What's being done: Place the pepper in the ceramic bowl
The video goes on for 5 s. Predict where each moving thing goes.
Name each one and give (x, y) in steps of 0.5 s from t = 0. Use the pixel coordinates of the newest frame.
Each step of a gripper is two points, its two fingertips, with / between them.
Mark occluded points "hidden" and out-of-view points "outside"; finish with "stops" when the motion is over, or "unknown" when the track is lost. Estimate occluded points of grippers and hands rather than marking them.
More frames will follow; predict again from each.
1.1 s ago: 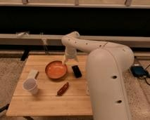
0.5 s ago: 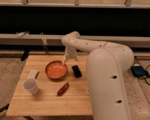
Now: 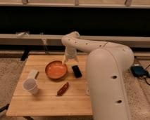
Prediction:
robot's right gripper: (63, 64)/(77, 62) (63, 64)/(77, 62) (63, 64)/(77, 62) (63, 64)/(77, 62) (62, 65)/(76, 62) (56, 74)/(72, 70) (54, 82)/(70, 78) (55, 86)/(71, 83) (55, 88)/(70, 85) (56, 89)/(71, 86) (58, 89)/(69, 87)

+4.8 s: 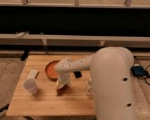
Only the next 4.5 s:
dark red pepper: (63, 89) (64, 92) (64, 90) (67, 82) (65, 74) (60, 69) (58, 67) (59, 68) (60, 69) (60, 70)
robot's right gripper: (57, 89)/(71, 87) (61, 88)/(66, 88) (64, 86)/(65, 86) (67, 79)/(67, 79) (64, 71)/(65, 71) (59, 66)/(60, 66) (54, 66)/(62, 64) (51, 67)/(65, 64) (51, 66)/(65, 64) (51, 63)/(65, 61)

